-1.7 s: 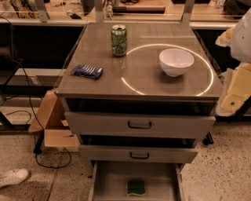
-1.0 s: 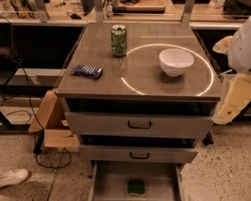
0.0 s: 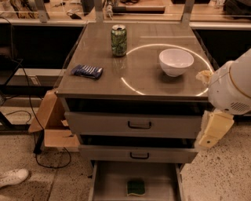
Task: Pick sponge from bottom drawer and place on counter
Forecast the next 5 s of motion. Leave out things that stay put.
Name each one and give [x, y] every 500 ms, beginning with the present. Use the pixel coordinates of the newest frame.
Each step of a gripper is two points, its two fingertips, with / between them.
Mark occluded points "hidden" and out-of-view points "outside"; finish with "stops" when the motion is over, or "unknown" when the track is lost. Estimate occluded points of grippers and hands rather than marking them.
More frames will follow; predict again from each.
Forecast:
robot gripper with yellow fingers: [197, 76]/[198, 148] [183, 97]/[186, 168] [178, 105]/[183, 175] [167, 119]/[178, 192] [161, 130]/[175, 199] [156, 138]/[172, 199] [150, 135]/[164, 198] [144, 131]/[155, 195] [143, 137]/[154, 197] [141, 144]/[152, 199] [139, 147]/[149, 199]

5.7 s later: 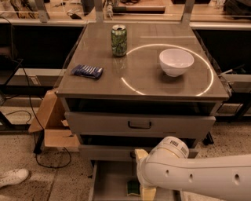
robot gripper with yellow fingers: [136, 151]/[146, 199] [135, 152]/[145, 199] [136, 153]/[146, 199] [138, 154]/[147, 199] [140, 155]/[149, 199] [140, 158]/[148, 199] [140, 162]/[148, 199] [140, 164]/[148, 199] [138, 168]/[145, 199] [135, 173]/[142, 199] [135, 175]/[139, 199]

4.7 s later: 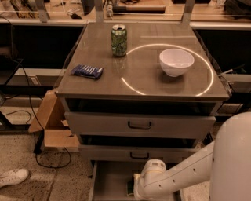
robot gripper with yellow fingers: [135, 174]/[140, 199] [135, 175]/[139, 199] [137, 174]/[139, 199] [139, 173]/[139, 199] [141, 170]/[139, 199] [137, 172]/[135, 199] [135, 173]/[134, 199] [135, 174]/[133, 199] [135, 174]/[133, 199] [135, 175]/[132, 199] [134, 178]/[131, 199]

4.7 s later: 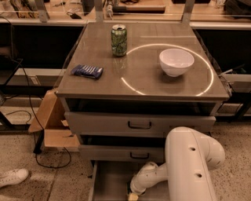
green and yellow sponge: [136, 188] [136, 190] [135, 192] [135, 194] [135, 195] [135, 196] stops
robot gripper with yellow fingers: [135, 175]/[131, 199] [134, 180]/[130, 199] [133, 186]/[129, 199] [132, 191]/[130, 199] [132, 191]/[130, 199] [132, 192]/[130, 199] [132, 192]/[131, 199] [131, 192]/[131, 199] [130, 192]/[131, 199] [130, 191]/[131, 199] [129, 190]/[131, 199]

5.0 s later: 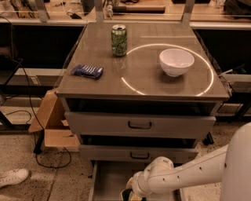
green and yellow sponge: [133, 196] [132, 191] [130, 187] [129, 183] [128, 180] [128, 174] [126, 170] [125, 167] [119, 161] [114, 158] [116, 153]
robot gripper with yellow fingers: [129, 190]/[131, 199] [126, 187]/[128, 199] [124, 183]/[125, 197] [123, 179]/[124, 194] [122, 176]/[124, 191] [122, 171]/[124, 185] [121, 167]/[123, 182] [119, 164]/[121, 179] [113, 158]/[116, 174] [108, 155]/[112, 170] [110, 150]/[114, 166]

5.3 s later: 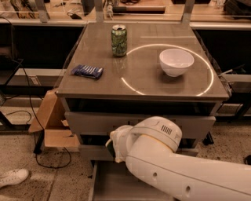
green and yellow sponge: [118, 148] [121, 140] [123, 133] [126, 122] [129, 107] [128, 100] [129, 86] [133, 80] [136, 74] [143, 71] [138, 71]
robot gripper with yellow fingers: [113, 145]/[117, 161] [115, 137]/[120, 154] [117, 130]/[122, 146] [119, 119]/[125, 136] [122, 103]/[129, 121] [122, 96]/[128, 114] [123, 82]/[127, 100] [127, 77]/[131, 94] [131, 71]/[135, 87] [138, 68]/[141, 83] [135, 68]/[138, 82]

